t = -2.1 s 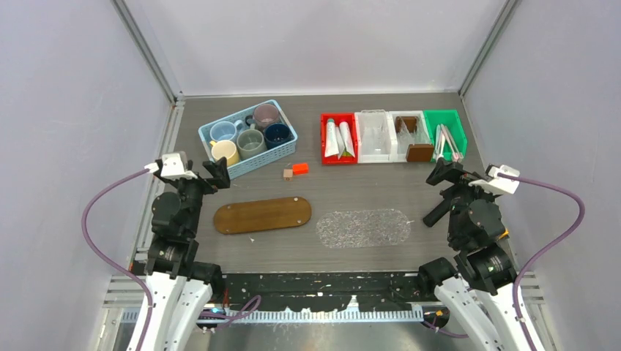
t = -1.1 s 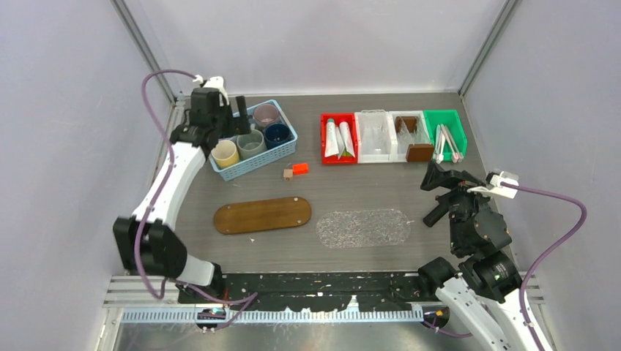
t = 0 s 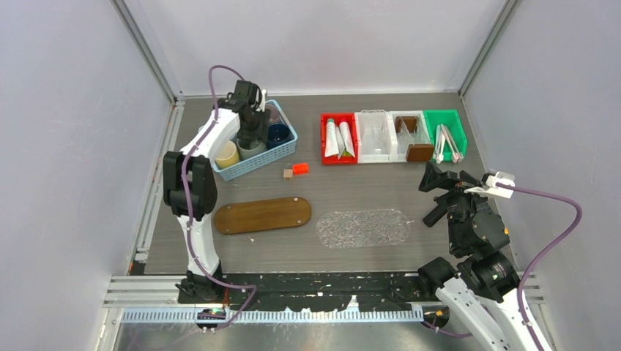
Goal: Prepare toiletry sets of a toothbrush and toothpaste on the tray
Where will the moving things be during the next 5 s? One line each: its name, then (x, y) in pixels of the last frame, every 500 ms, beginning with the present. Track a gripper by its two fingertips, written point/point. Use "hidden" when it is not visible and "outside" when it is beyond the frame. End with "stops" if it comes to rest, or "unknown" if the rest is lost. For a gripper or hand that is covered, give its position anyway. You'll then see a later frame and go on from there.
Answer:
grey-green mug: (251, 145) (251, 146) (250, 146) (255, 146) (269, 148) (287, 193) (287, 211) stops
robot's left gripper: (252, 140)/(265, 141) (258, 146)/(265, 147) (263, 148)/(265, 148) (260, 135)/(263, 135) (277, 147)/(279, 149) (290, 205)/(291, 208) (289, 217)/(289, 219) (286, 215)/(287, 219) (287, 197)/(290, 217) (268, 184)/(297, 194) (261, 213)/(284, 200)

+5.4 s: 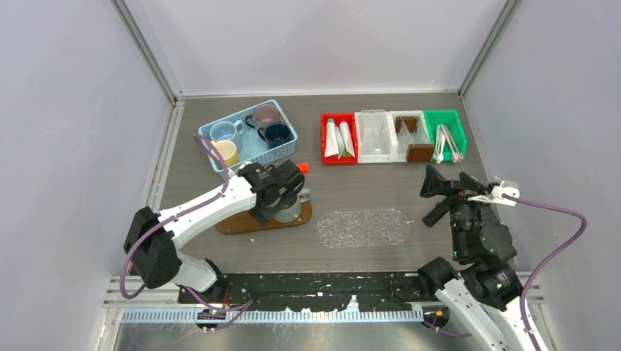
grey-green mug: (287, 208) (287, 207) (284, 206) (259, 204) (242, 209) (239, 210) stops
robot's left gripper: (266, 218)/(282, 203) (278, 211)/(282, 207) (270, 209)/(271, 209) (244, 196)/(245, 196) (225, 202)/(226, 202) (221, 203)/(222, 203) (222, 201)/(223, 201) (214, 197)/(230, 205) (203, 179)/(233, 188) (204, 191)/(236, 194) (207, 199)/(230, 200)
robot's right gripper: (429, 164)/(460, 170) (429, 164)/(460, 171) (429, 165)/(460, 171) (429, 165)/(460, 171) (424, 165)/(455, 170) (420, 166)/(451, 170) (419, 166)/(449, 170) (414, 166)/(445, 169) (403, 162)/(435, 164) (400, 163)/(432, 165) (392, 165)/(424, 167)

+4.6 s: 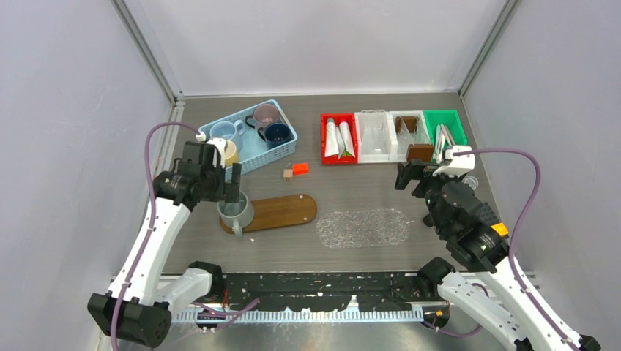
robot's left gripper: (204, 192)/(236, 195) (209, 200)/(229, 201) (218, 204)/(223, 204) (219, 203)/(221, 204) (221, 203)/(223, 203) (224, 203)/(226, 204) (222, 203)/(224, 204) (216, 202)/(227, 204) (205, 181)/(236, 185) (203, 158)/(235, 156) (203, 162)/(235, 160)
robot's right gripper: (399, 163)/(431, 165) (392, 166)/(424, 168) (393, 166)/(424, 169) (393, 166)/(425, 169) (392, 167)/(424, 169) (392, 167)/(424, 169) (392, 167)/(424, 169) (391, 167)/(423, 169) (379, 164)/(410, 165) (372, 137)/(402, 139) (386, 127)/(400, 130)

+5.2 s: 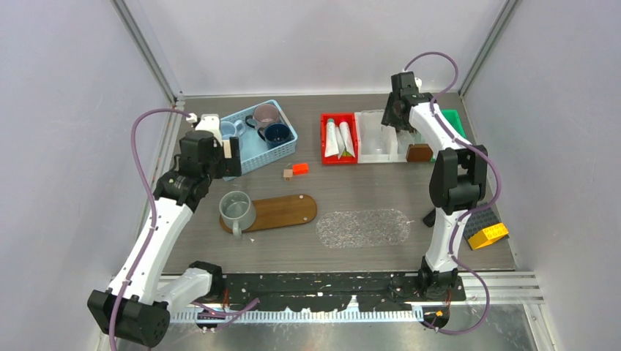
clear plastic holder: (374, 134) (374, 134) (374, 134) (374, 134) (360, 123) (332, 134) (321, 143) (316, 148) hidden hidden (302, 152)
robot's left gripper: (204, 162)/(236, 161) (206, 163)/(237, 162) (207, 164)/(239, 163) (209, 164)/(241, 164) (219, 164)/(249, 162) (265, 159)/(292, 155) (282, 149)/(305, 139) (286, 150)/(304, 142) (295, 149)/(297, 149) (291, 154)/(292, 154) (283, 152)/(284, 152)
robot's right gripper: (387, 125)/(397, 128) (383, 126)/(392, 128) (384, 128)/(388, 129) (386, 129)/(387, 129) (380, 113)/(381, 113) (345, 120)/(346, 120) (333, 136)/(334, 136) (329, 138)/(330, 138) (322, 147)/(323, 147) (303, 151)/(325, 142) (320, 139)/(343, 137)

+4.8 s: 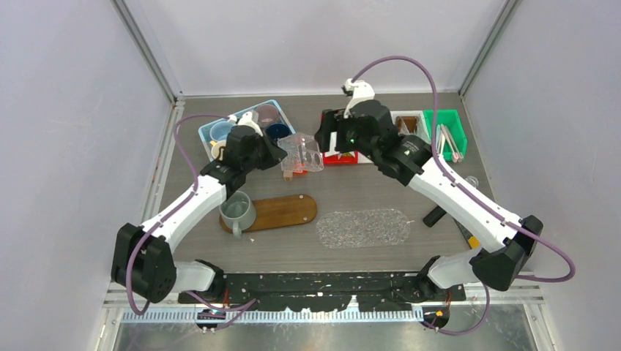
clear plastic holder: (301, 153) (304, 148) (303, 147) (306, 155) (301, 174) (285, 198) (281, 205) (280, 204) stops
robot's left gripper: (284, 153)/(285, 153) (287, 150)/(287, 150) (288, 148)/(288, 148) (273, 155)/(285, 150) (204, 147)/(237, 143) (174, 164)/(210, 158) stops
robot's right gripper: (316, 136)/(341, 132) (311, 149)/(324, 148) (310, 150)/(316, 150) (314, 158)/(317, 158) (305, 179)/(308, 178) (284, 204)/(287, 203) (275, 206)/(284, 205) (278, 194)/(290, 192) (300, 190)/(307, 191) (293, 194)/(298, 196) (290, 198)/(292, 198)

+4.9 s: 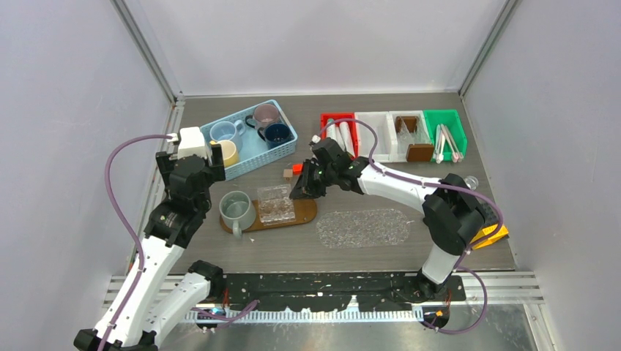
robot's left gripper: (175, 163)/(211, 158) (175, 163)/(211, 158) (176, 164)/(211, 158) (176, 164)/(211, 158) (176, 164)/(211, 158) (183, 163)/(218, 159) (188, 163)/(222, 160) (189, 163)/(223, 160) (188, 163)/(222, 159) (191, 162)/(225, 160) (207, 162)/(240, 165)
robot's right gripper: (291, 197)/(293, 198) (286, 202)/(287, 202) (285, 203)/(285, 203) (283, 203)/(286, 204) (291, 193)/(309, 195) (333, 154)/(361, 158) (345, 148)/(368, 147) (348, 153)/(360, 148) (348, 152)/(354, 149) (353, 149)/(353, 149) (358, 144)/(358, 144)

